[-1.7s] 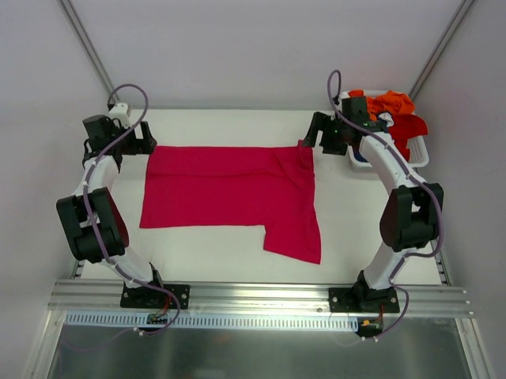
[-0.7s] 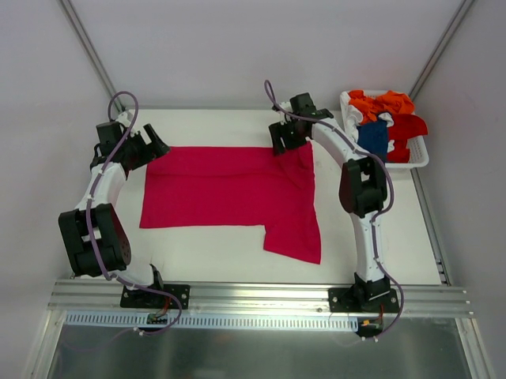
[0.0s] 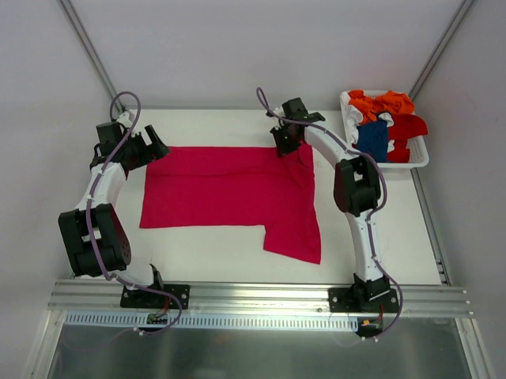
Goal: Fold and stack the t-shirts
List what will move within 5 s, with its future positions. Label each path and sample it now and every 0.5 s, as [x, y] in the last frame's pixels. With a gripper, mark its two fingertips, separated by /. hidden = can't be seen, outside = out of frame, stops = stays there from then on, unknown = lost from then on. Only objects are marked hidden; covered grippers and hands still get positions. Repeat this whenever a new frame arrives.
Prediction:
robot's left gripper: [149, 158]/[169, 150] [151, 158]/[170, 149] [148, 155]/[168, 145] [155, 162]/[174, 153] [161, 159]/[170, 155] [167, 160]/[168, 160] stops
robot's right gripper: [280, 156]/[280, 156] [272, 182]/[276, 180] [290, 132]/[311, 128] [295, 150]/[314, 146] [298, 146]/[312, 143] [301, 146]/[310, 144] [293, 144]/[310, 142] [294, 147]/[311, 144] [300, 148]/[310, 146] [313, 146]/[314, 146] [323, 143]/[323, 143]

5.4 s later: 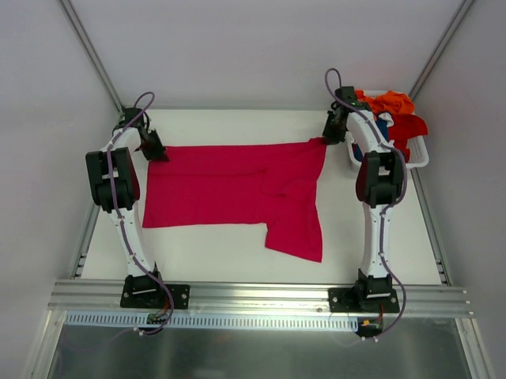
robot's left gripper: [167, 160]/[168, 159] [167, 159]/[167, 158] [165, 158]/[165, 158] [165, 158]/[166, 158] [165, 158]/[166, 158] [165, 158]/[165, 158] [165, 156]/[166, 155] [153, 144]/[178, 138] [146, 207]/[162, 187] [145, 227]/[153, 208] [140, 225]/[146, 212]
robot's right gripper: [324, 144]/[326, 145] [314, 147]/[327, 151] [302, 128]/[317, 126] [306, 139]/[317, 136] [310, 140]/[317, 138] [327, 133]/[327, 133] [318, 141]/[337, 141] [305, 143]/[328, 144] [307, 201]/[329, 211] [307, 206]/[328, 217] [307, 205]/[328, 216]

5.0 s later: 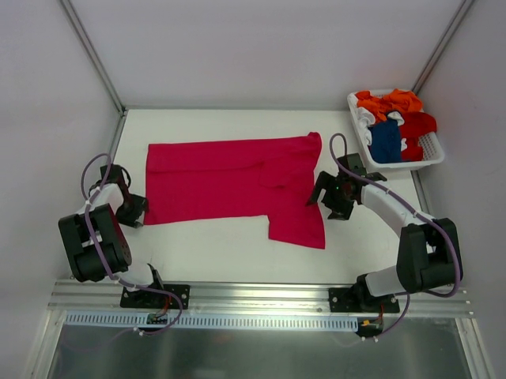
crimson t-shirt: [238, 186] [238, 186] [238, 186] [238, 186] [238, 185] [236, 178] [231, 165] [229, 164] stops
robot's left gripper: [140, 225]/[146, 212] [143, 220]/[145, 217] [145, 218]/[145, 217] [146, 219]/[146, 219] [144, 216]/[145, 216] [136, 196]/[136, 196] [132, 178]/[133, 177] [134, 174]/[135, 174] [134, 167]/[135, 166] [134, 166]/[135, 165] [136, 173]/[136, 172]
robot's right gripper: [307, 205]/[328, 216] [309, 216]/[331, 228] [313, 232]/[330, 241] [318, 244]/[327, 248] [326, 244]/[326, 244] [328, 192]/[328, 192] [316, 146]/[316, 146] [308, 138]/[308, 138] [306, 125]/[306, 125] [318, 135]/[318, 135] [322, 137]/[322, 137]

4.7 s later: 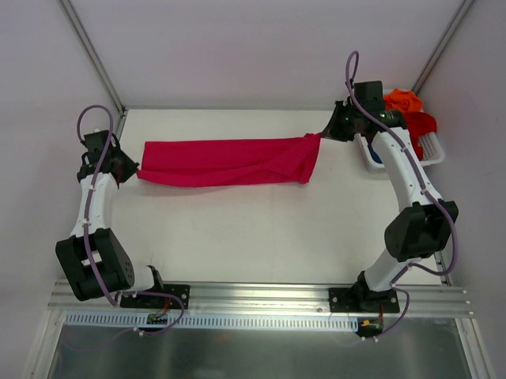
robot's left gripper: [134, 170]/[135, 169] [135, 178]/[136, 177] [130, 173]/[131, 173] [132, 167]/[132, 166] [140, 161]/[141, 160] [130, 162]/[147, 146] [177, 145]/[200, 134] [180, 165]/[203, 154] stops
robot's right gripper: [323, 135]/[323, 135] [324, 136]/[324, 136] [330, 136]/[330, 136] [322, 139]/[322, 139] [313, 134]/[313, 134] [302, 122]/[318, 129] [279, 140]/[294, 147] [278, 158]/[292, 166] [282, 156]/[287, 159] [280, 162]/[287, 166] [281, 153]/[281, 153]

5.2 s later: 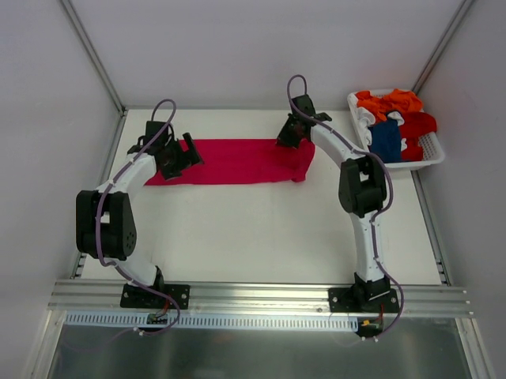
crimson t-shirt: [226, 161] [226, 161] [226, 161] [226, 161] [232, 166] [246, 177] [250, 186] [252, 191] [254, 192] [258, 196] [258, 196]
robot's left gripper: [182, 173]/[203, 162] [184, 179]/[205, 167] [174, 149]/[193, 138] [187, 162]/[188, 161] [199, 172]/[199, 172] [242, 219]/[243, 219] [230, 199]/[254, 197] [208, 226]/[229, 230] [222, 241]/[240, 242] [257, 263]/[270, 264] [245, 220]/[268, 218]
robot's right gripper: [277, 145]/[277, 145] [269, 130]/[286, 139] [279, 133]/[296, 139] [284, 163]/[286, 164] [290, 155]/[294, 156] [280, 144]/[287, 146] [261, 135]/[276, 137] [273, 148]/[289, 152] [262, 162]/[277, 165] [258, 151]/[274, 154] [262, 125]/[282, 131]

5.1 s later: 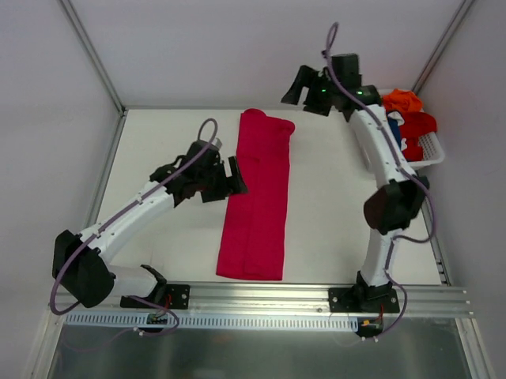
crimson t-shirt: [258, 196] [258, 196] [258, 196] [258, 196] [258, 196] [258, 193] [260, 177] [260, 168] stops
robot's left gripper: [226, 198]/[248, 192] [210, 217]/[230, 208] [208, 262]/[224, 250] [213, 276]/[228, 268] [215, 270]/[220, 268] [218, 263]/[219, 263] [226, 208]/[227, 207] [231, 183]/[232, 182] [233, 177]/[234, 176] [233, 171]/[234, 171] [218, 150]/[236, 144]
robot's right gripper: [282, 102]/[303, 110] [283, 208]/[303, 218] [277, 261]/[295, 270] [271, 273]/[285, 279] [275, 277]/[278, 278] [275, 268]/[275, 268] [280, 217]/[280, 217] [286, 196]/[286, 196] [284, 186]/[284, 186] [282, 177]/[284, 178] [273, 147]/[290, 150]

